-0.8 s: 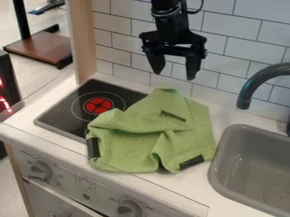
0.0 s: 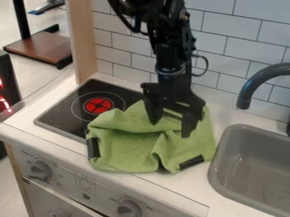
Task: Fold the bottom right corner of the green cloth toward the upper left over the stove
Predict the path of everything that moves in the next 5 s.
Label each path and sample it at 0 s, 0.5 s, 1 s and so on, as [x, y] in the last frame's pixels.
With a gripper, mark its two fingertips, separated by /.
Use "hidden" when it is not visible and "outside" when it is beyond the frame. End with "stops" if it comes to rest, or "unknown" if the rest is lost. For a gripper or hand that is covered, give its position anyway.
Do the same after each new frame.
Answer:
green cloth: [154, 132] [154, 132] [154, 133] [154, 133] [152, 132] [160, 138] [156, 133] [152, 128] stops
black robot gripper: [154, 125]/[185, 138] [159, 139]/[188, 157] [164, 154]/[191, 177] [168, 160]/[188, 178] [173, 161]/[182, 169] [184, 166]/[192, 171] [180, 130]/[186, 134] [157, 110]/[163, 112] [142, 122]/[147, 124] [132, 121]/[151, 126] [126, 121]/[154, 127]

